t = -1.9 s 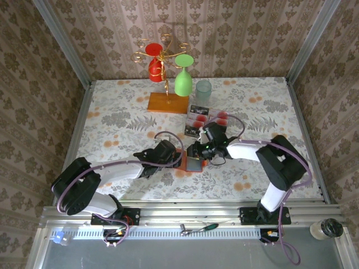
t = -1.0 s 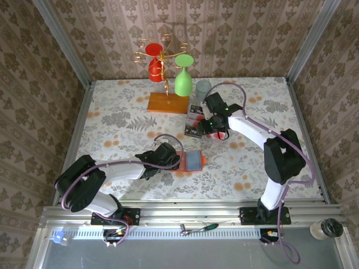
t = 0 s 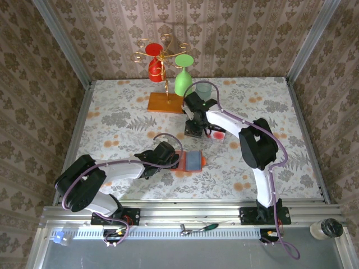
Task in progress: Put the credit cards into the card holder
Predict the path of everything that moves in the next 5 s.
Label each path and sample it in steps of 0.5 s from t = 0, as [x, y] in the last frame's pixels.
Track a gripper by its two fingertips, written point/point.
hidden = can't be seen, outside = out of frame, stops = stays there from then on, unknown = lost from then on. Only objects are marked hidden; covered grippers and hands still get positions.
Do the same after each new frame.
black VIP card: [193, 131] [192, 131] [191, 132] [190, 131] [189, 131] [187, 143] [186, 158] [186, 159] [188, 158] [189, 155] [189, 154]
red and white card: [216, 135] [215, 136] [213, 138] [212, 139] [210, 141] [209, 141] hidden hidden hidden [209, 141] [209, 141]
robot's right gripper: [192, 130]/[198, 126] [195, 128]/[195, 128] [192, 130]/[195, 128] [192, 130]/[192, 130] [188, 128]/[188, 128] [191, 145]/[192, 145] [189, 156]/[189, 156] [188, 158]/[189, 158] [191, 155]/[192, 155] [194, 154]/[194, 155] [193, 150]/[193, 151]

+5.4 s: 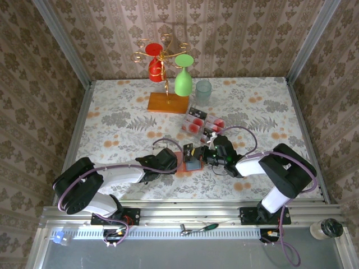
black VIP card: [188, 152] [188, 154] [188, 156] [188, 159] [188, 160] [186, 161] [184, 161] [183, 161] [181, 161] [177, 161] [176, 161]
robot's right gripper: [192, 152]/[193, 152] [192, 154]/[192, 154] [191, 156]/[192, 157] [192, 159]/[193, 159] [192, 161]/[192, 161] [192, 162]/[192, 162] [187, 161]/[188, 162] [189, 162]/[193, 162] [185, 164]/[187, 164] [178, 163]/[180, 163] [181, 159]/[183, 159]

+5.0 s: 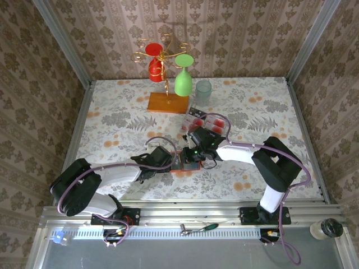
robot's left gripper: [146, 162]/[165, 162] [146, 162]/[165, 161] [142, 160]/[162, 157] [144, 161]/[163, 159] [144, 161]/[163, 159] [144, 160]/[163, 159] [141, 157]/[161, 154] [143, 161]/[162, 159] [147, 153]/[166, 150] [165, 153]/[184, 152] [167, 153]/[186, 153]
robot's right gripper: [181, 159]/[183, 159] [179, 159]/[180, 158] [178, 158]/[179, 158] [178, 156]/[180, 156] [180, 156]/[181, 156] [178, 156]/[178, 156] [177, 156]/[178, 156] [177, 154]/[179, 154] [188, 148]/[191, 148] [197, 157]/[199, 157] [195, 153]/[198, 153]

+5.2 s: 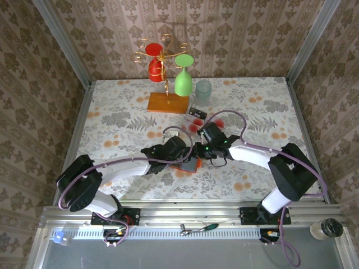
robot's left gripper: [167, 149]/[187, 150] [167, 148]/[187, 150] [168, 152]/[187, 155] [167, 157]/[182, 159] [168, 157]/[182, 159] [168, 157]/[182, 159] [165, 155]/[180, 157] [161, 152]/[176, 153] [147, 152]/[163, 151] [142, 153]/[159, 151] [146, 152]/[163, 150]
robot's right gripper: [192, 154]/[195, 154] [194, 155]/[196, 155] [191, 153]/[193, 154] [189, 154]/[192, 154] [188, 152]/[194, 153] [187, 154]/[193, 155] [184, 153]/[190, 155] [180, 150]/[185, 152] [166, 148]/[172, 149] [163, 154]/[169, 156] [170, 145]/[175, 147]

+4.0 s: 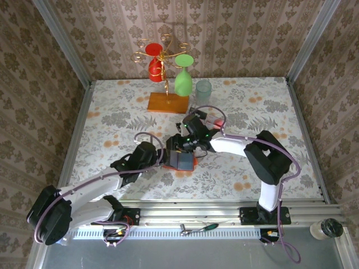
robot's left gripper: [146, 152]/[163, 151] [142, 153]/[159, 151] [146, 152]/[163, 150] [154, 148]/[172, 149] [153, 151]/[172, 153] [153, 154]/[172, 156] [152, 156]/[171, 157] stops
robot's right gripper: [166, 148]/[172, 149] [163, 154]/[169, 156] [170, 145]/[175, 147] [193, 153]/[200, 152] [201, 159]/[202, 159] [206, 158]/[207, 158] [206, 143]/[213, 142] [207, 137]/[213, 134] [208, 139]/[212, 137] [208, 138]/[208, 138] [203, 135]/[203, 135]

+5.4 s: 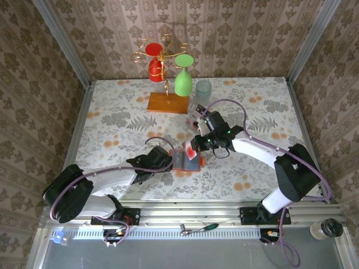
red and white card: [190, 150] [182, 157] [184, 158] [186, 156] [188, 153] [187, 154] [187, 155] [186, 157] [185, 158] stops
robot's right gripper: [191, 146]/[192, 146] [185, 152]/[185, 152] [185, 153]/[185, 153] [192, 151]/[192, 151] [192, 151]/[193, 151] [191, 149]/[191, 149] [191, 153]/[191, 153] [190, 154]/[190, 154] [190, 157]/[190, 157] stops

